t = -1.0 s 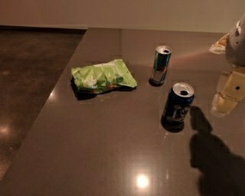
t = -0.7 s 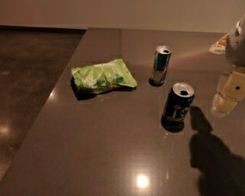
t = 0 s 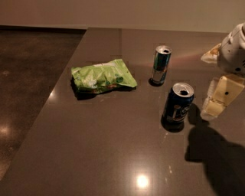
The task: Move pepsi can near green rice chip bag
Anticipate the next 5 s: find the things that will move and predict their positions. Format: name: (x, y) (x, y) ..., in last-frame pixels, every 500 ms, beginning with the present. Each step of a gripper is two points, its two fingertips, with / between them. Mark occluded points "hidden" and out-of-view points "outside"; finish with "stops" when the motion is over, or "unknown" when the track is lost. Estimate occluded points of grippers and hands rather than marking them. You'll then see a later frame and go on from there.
blue pepsi can: (178, 104) (178, 104) (178, 104) (178, 104) (178, 104) (171, 103) (158, 100) (145, 96) (131, 93) (125, 92) (120, 91)
robot gripper: (205, 118)/(202, 59) (196, 122)/(193, 65) (188, 126)/(184, 70) (183, 124)/(180, 75) (176, 113)/(175, 87) (169, 111)/(169, 86) (156, 107)/(156, 82) (141, 103)/(143, 79) (127, 99)/(130, 75) (120, 98)/(124, 75) (114, 97)/(119, 74)

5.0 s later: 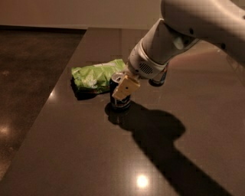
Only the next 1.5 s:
blue pepsi can: (120, 91) (116, 88) (114, 87) (114, 86)
robot gripper: (114, 97)/(119, 74) (110, 94)/(115, 72) stops

